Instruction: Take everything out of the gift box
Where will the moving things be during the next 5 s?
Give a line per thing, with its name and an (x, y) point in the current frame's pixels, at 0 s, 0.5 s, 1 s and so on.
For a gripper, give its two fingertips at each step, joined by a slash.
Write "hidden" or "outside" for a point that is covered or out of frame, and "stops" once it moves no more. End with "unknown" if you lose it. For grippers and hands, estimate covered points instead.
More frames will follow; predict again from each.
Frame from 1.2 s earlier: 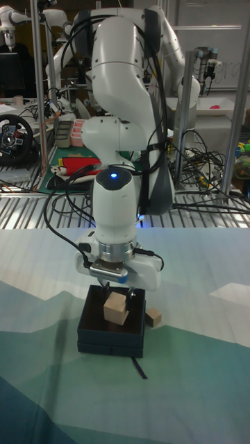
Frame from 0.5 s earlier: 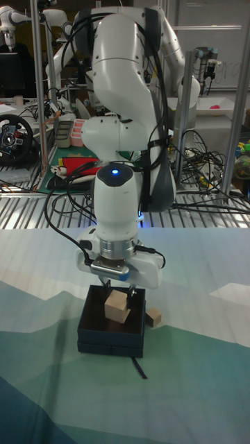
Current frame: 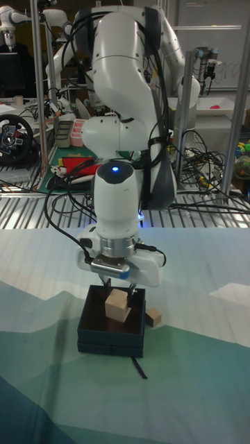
large wooden cube: (118, 305) (119, 303) (122, 299) (126, 296) (131, 292) (135, 291) (141, 291) (147, 292) (150, 292) (152, 292) (155, 292)
robot gripper: (109, 299)/(130, 307) (110, 297)/(131, 304) (112, 294)/(134, 301) (117, 290)/(139, 298) (122, 287)/(143, 294) (126, 286)/(148, 293) (132, 286)/(154, 294) (139, 287)/(160, 295) (141, 288)/(163, 295) (142, 288)/(165, 294) (145, 288)/(168, 293)

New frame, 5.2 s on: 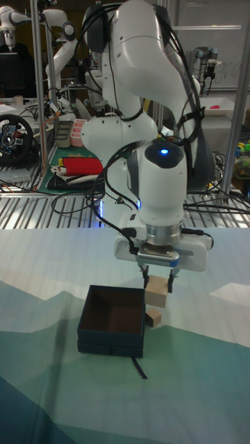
large wooden cube: (157, 292) (167, 300) (178, 309) (184, 315) (185, 319) (185, 321) (184, 323) (183, 325) stops
robot gripper: (146, 288)/(170, 292) (157, 296)/(180, 301) (167, 304)/(191, 310) (173, 310)/(197, 317) (174, 314)/(198, 321) (172, 315)/(199, 322) (169, 315)/(201, 323) (166, 314)/(203, 324) (160, 307)/(200, 316) (152, 295)/(192, 302) (145, 283)/(184, 288)

